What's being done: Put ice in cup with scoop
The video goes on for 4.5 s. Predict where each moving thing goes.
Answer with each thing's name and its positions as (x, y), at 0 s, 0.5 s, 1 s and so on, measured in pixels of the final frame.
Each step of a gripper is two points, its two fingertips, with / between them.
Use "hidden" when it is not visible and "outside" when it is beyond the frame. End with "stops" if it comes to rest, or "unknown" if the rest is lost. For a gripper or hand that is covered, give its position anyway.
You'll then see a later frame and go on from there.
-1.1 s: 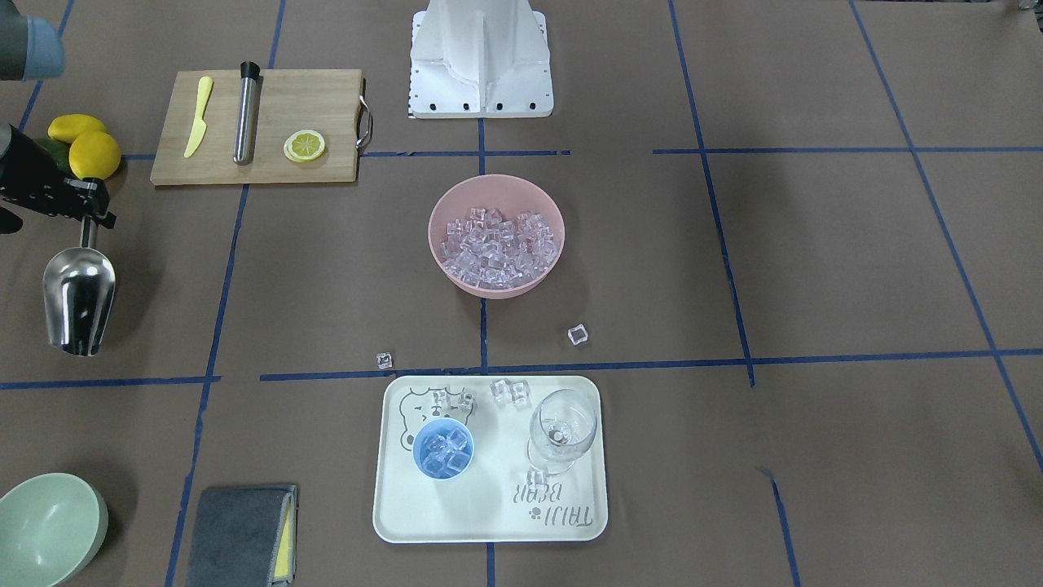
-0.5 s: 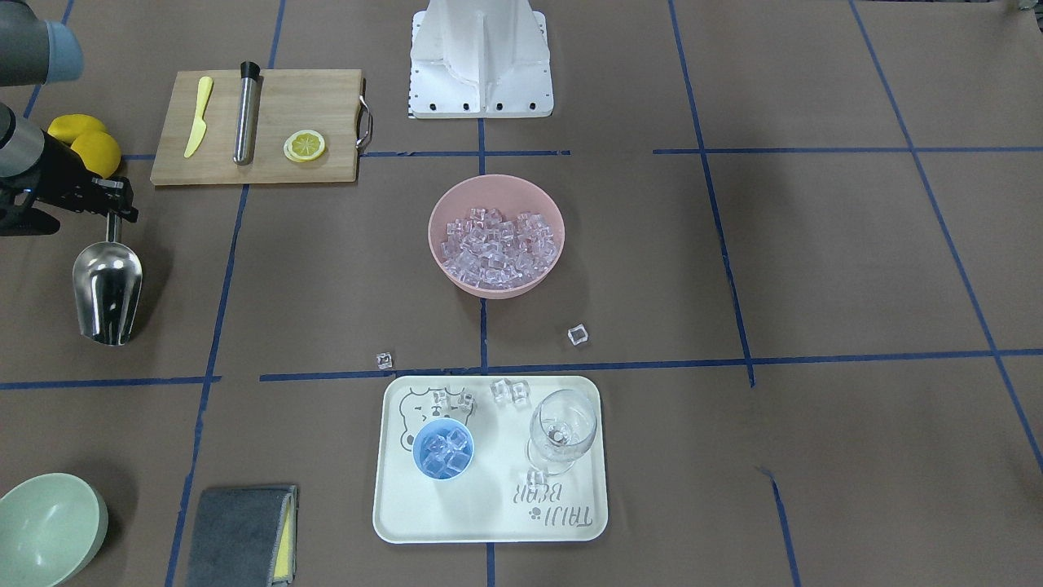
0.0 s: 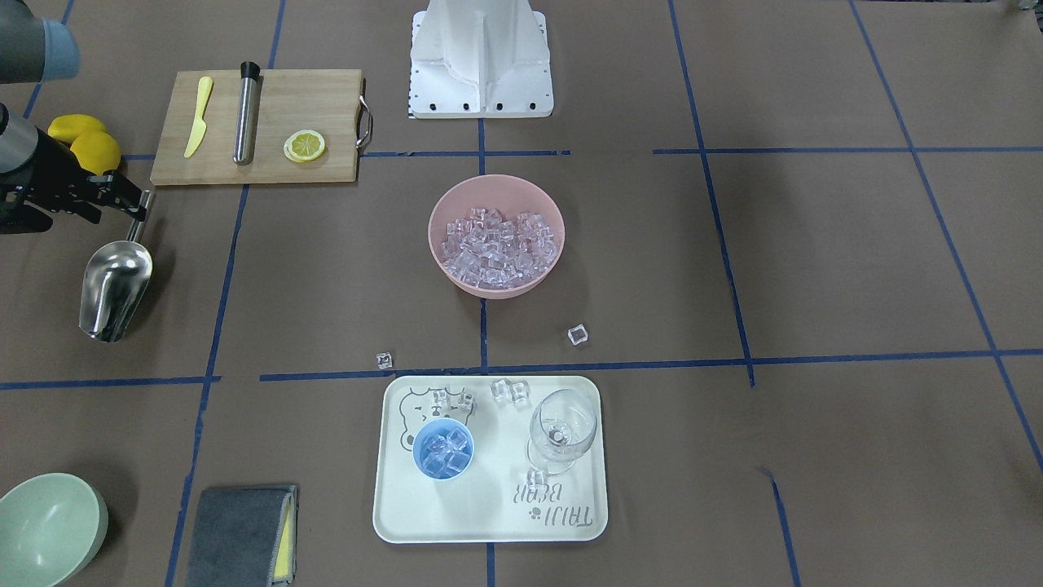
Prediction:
robot's right gripper: (142, 217)/(98, 220) (48, 233)/outside outside outside outside outside outside stops

